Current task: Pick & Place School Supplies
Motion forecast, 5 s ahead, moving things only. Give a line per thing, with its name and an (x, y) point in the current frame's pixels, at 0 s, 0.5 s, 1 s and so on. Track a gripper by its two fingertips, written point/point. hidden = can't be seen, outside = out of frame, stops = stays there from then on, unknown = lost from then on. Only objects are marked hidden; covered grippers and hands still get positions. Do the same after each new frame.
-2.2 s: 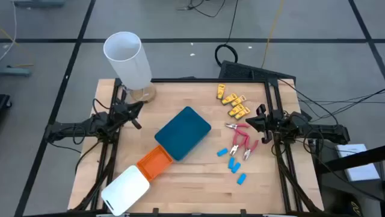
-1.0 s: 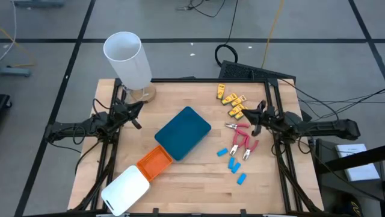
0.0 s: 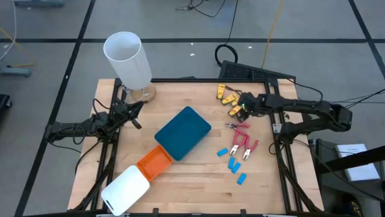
yellow packaged eraser: (242, 113) (240, 112) (238, 110) (235, 113) (233, 118) (233, 117) (231, 115) (227, 112) (222, 112) (217, 117) (214, 117)
robot's right gripper: (243, 112)/(251, 107) (242, 112)/(249, 110) (236, 109)/(242, 103) (234, 118)/(237, 112) (232, 120)/(234, 112) (233, 122)/(235, 114) (234, 121)/(235, 116) (229, 115)/(230, 112) (220, 114)/(221, 109) (216, 118)/(217, 114) (212, 118)/(213, 113)

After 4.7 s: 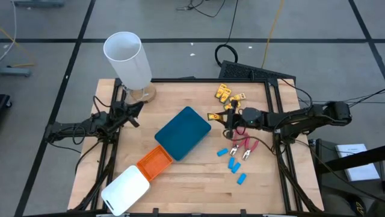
yellow packaged eraser: (215, 117) (212, 117) (213, 113) (214, 110) (215, 109) (215, 109) (215, 109) (215, 109) (213, 106) (202, 113) (181, 141)
robot's left gripper: (144, 103)/(145, 104) (148, 108)/(148, 109) (157, 111)/(157, 115) (187, 107)/(192, 115) (205, 106)/(211, 113) (213, 108)/(218, 115) (213, 106)/(218, 112) (214, 109)/(217, 112) (214, 106)/(215, 109) (203, 104)/(204, 107) (180, 138)/(180, 142)
robot's right gripper: (214, 118)/(215, 114) (212, 117)/(213, 113) (212, 114)/(213, 110) (214, 110)/(216, 106) (215, 109)/(217, 106) (215, 109)/(217, 106) (215, 109)/(217, 106) (215, 109)/(217, 106) (215, 109)/(218, 104) (221, 108)/(227, 99) (223, 108)/(228, 99)

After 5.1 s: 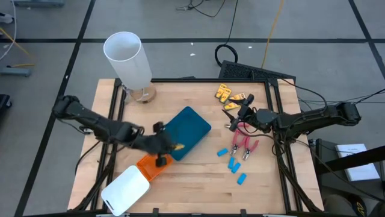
yellow packaged eraser: (176, 146) (160, 160) (143, 173) (127, 186) (137, 184) stops
yellow packaged eraser: (232, 105) (232, 105) (232, 105) (232, 105) (232, 105) (232, 105) (232, 105) (232, 105) (232, 108) (233, 112) (233, 114)
robot's left gripper: (175, 144)/(175, 148) (148, 165)/(149, 168) (124, 177)/(126, 179) (120, 178)/(124, 182) (132, 169)/(135, 174) (158, 136)/(162, 142) (192, 126)/(194, 133) (188, 97)/(190, 101) (188, 94)/(190, 99) (188, 96)/(190, 101) (188, 98)/(190, 104)
robot's right gripper: (223, 108)/(228, 99) (223, 106)/(229, 97) (223, 105)/(229, 96) (223, 105)/(229, 96) (223, 105)/(229, 96) (221, 106)/(227, 97) (224, 106)/(230, 99) (238, 93)/(246, 90) (233, 96)/(239, 93) (231, 104)/(235, 100) (232, 115)/(233, 106)

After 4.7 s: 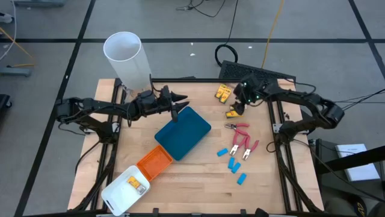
yellow packaged eraser: (233, 113) (233, 114) (234, 113) (234, 111) (232, 111) (230, 112) (230, 112) (229, 110) (220, 107) (213, 108) (211, 110)
robot's left gripper: (188, 97)/(190, 102) (188, 98)/(190, 104) (188, 98)/(190, 104) (188, 99)/(190, 104) (188, 99)/(190, 105) (188, 99)/(190, 105) (188, 99)/(190, 105) (189, 100)/(190, 105) (190, 105)/(191, 110) (190, 107)/(192, 112) (199, 109)/(203, 115)
robot's right gripper: (231, 105)/(235, 98) (232, 117)/(233, 109) (236, 116)/(238, 108) (238, 114)/(240, 106) (239, 123)/(240, 115) (236, 120)/(238, 112) (235, 118)/(237, 113) (233, 115)/(235, 110) (223, 111)/(224, 105) (216, 114)/(218, 107) (215, 115)/(217, 109)

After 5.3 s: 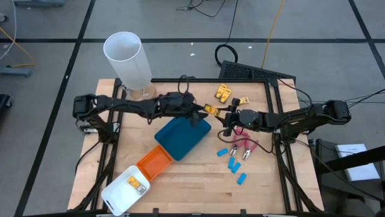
yellow packaged eraser: (211, 110) (211, 110) (212, 111) (212, 111) (204, 115) (193, 120) (176, 135) (148, 165) (132, 186) (128, 193) (129, 193)
robot's left gripper: (204, 107)/(208, 114) (206, 107)/(210, 113) (208, 106)/(212, 112) (209, 108)/(211, 110) (209, 107)/(210, 109) (203, 104)/(203, 105) (169, 133)/(170, 135) (146, 165)/(146, 166) (131, 185)/(132, 186) (125, 188)/(128, 191) (134, 182)/(136, 185)
robot's right gripper: (215, 115)/(217, 109) (215, 115)/(217, 109) (215, 116)/(216, 110) (215, 116)/(217, 110) (214, 116)/(217, 109) (221, 114)/(224, 106) (222, 115)/(225, 107) (221, 114)/(225, 106) (220, 109)/(223, 101) stops

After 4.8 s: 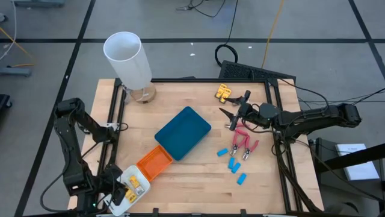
yellow packaged eraser: (241, 101) (241, 101) (241, 101) (241, 101) (240, 102) (239, 103) (238, 103) (238, 102) (238, 102) (236, 101) (225, 101)
robot's left gripper: (126, 187)/(129, 190) (155, 157)/(157, 161) (190, 131)/(191, 140) (202, 100)/(202, 107) (204, 99)/(204, 107) (205, 102)/(205, 110) (204, 103)/(205, 111) (205, 105)/(205, 113) (205, 106)/(205, 114) (205, 106)/(205, 114) (204, 104)/(206, 110)
robot's right gripper: (220, 107)/(224, 99) (220, 107)/(224, 99) (229, 104)/(236, 97) (235, 100)/(239, 92) (244, 93)/(248, 85) (246, 100)/(250, 93) (241, 106)/(246, 98) (240, 109)/(244, 102) (240, 110)/(243, 105) (239, 108)/(241, 105) (225, 107)/(227, 104)

